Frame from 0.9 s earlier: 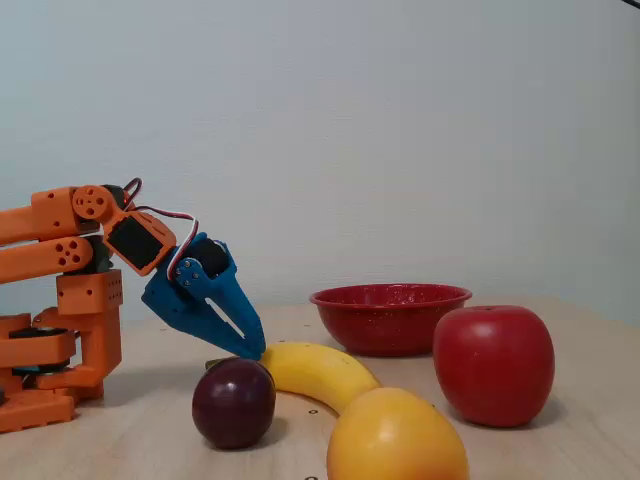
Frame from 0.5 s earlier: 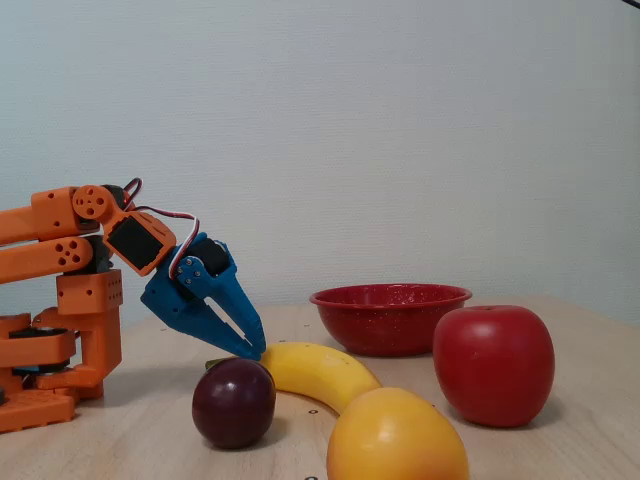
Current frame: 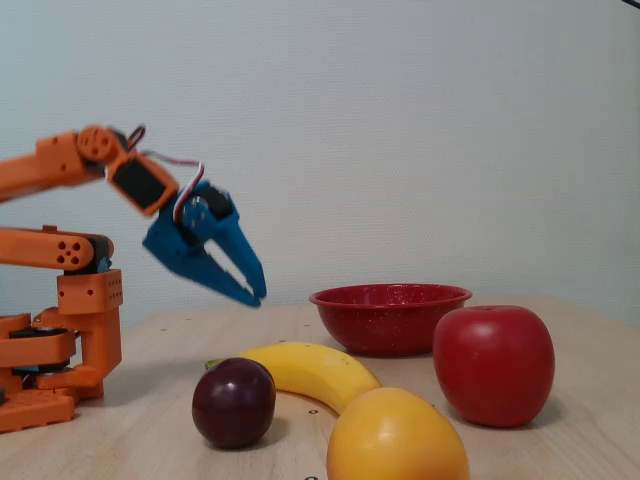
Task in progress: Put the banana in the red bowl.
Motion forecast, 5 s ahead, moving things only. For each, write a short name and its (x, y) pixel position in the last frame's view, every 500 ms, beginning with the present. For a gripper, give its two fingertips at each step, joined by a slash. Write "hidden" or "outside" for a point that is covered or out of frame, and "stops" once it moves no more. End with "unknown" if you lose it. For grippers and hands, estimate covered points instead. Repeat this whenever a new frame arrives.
yellow banana: (310, 372) (310, 372) (310, 372) (310, 372) (310, 372) (303, 366) (326, 299) (344, 213) (357, 254) (398, 277) (401, 281)
blue gripper: (258, 307)/(264, 298) (251, 265)/(262, 258) (232, 299)/(313, 287) (273, 362)/(353, 349) (300, 394)/(377, 381) (293, 391)/(354, 374) (320, 321)/(372, 297) (350, 231)/(380, 198) (363, 272)/(391, 244) (386, 296)/(423, 266) (355, 285)/(386, 260)

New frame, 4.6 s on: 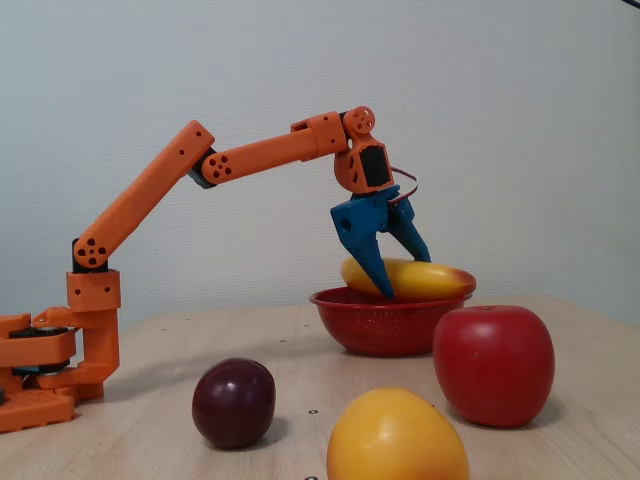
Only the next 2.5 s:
yellow banana: (407, 279) (399, 281) (392, 284) (384, 286) (378, 284) (385, 285)
blue gripper: (391, 298)/(431, 267) (346, 282)/(375, 258) (302, 266)/(319, 249) (257, 250)/(263, 240) (265, 334)/(270, 326) (265, 353)/(269, 346)

